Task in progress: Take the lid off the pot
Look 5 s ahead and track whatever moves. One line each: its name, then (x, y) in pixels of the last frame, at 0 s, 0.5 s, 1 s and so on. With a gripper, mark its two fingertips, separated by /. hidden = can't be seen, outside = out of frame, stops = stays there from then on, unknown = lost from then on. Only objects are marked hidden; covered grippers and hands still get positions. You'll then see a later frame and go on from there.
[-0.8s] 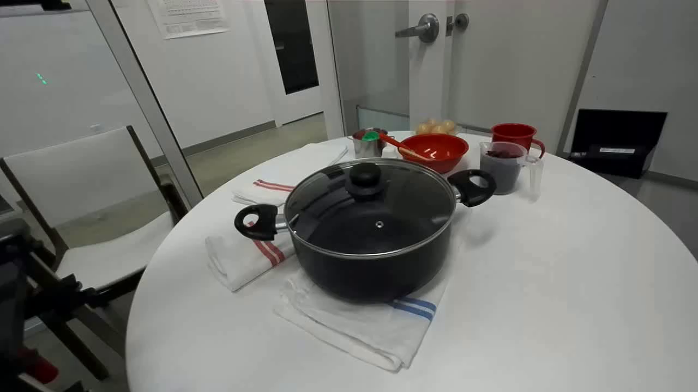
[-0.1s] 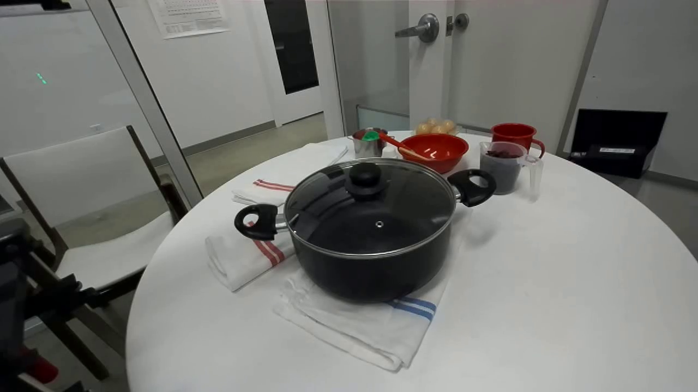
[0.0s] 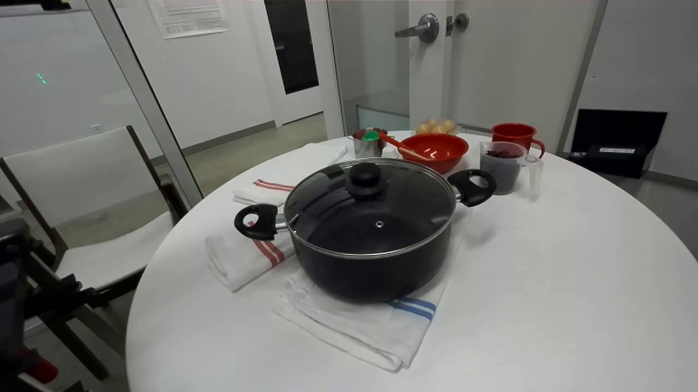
gripper: outside outside outside outside (388, 58)/(323, 54) (398, 113)/(340, 105) (398, 157)/(345, 144) (389, 179)/(340, 162) (386, 183)/(338, 166) (377, 186)/(342, 174) (374, 187)/(348, 177)

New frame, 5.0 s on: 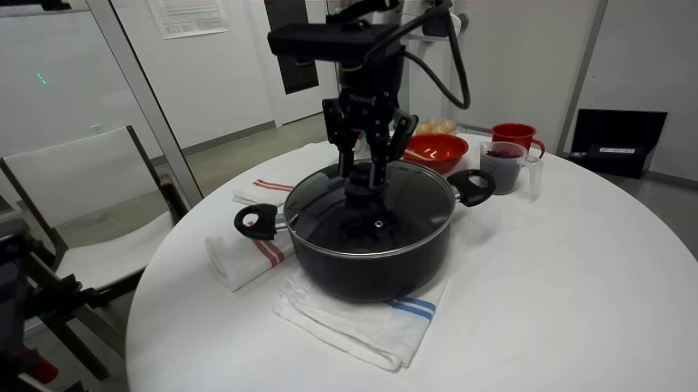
glass pot lid with black knob: (370, 203) (374, 197) (384, 179) (389, 138) (373, 104) (344, 89) (321, 95) (306, 119) (290, 146) (284, 171) (286, 187)
gripper: (374, 187)/(348, 177) (375, 185)/(350, 176) (389, 162)/(360, 156) (398, 110)/(366, 113) (377, 81)/(348, 88) (352, 62)/(325, 71) (327, 71)/(304, 79) (313, 97)/(295, 105) (296, 126)/(281, 133) (291, 152)/(275, 159) (294, 169)/(278, 176)

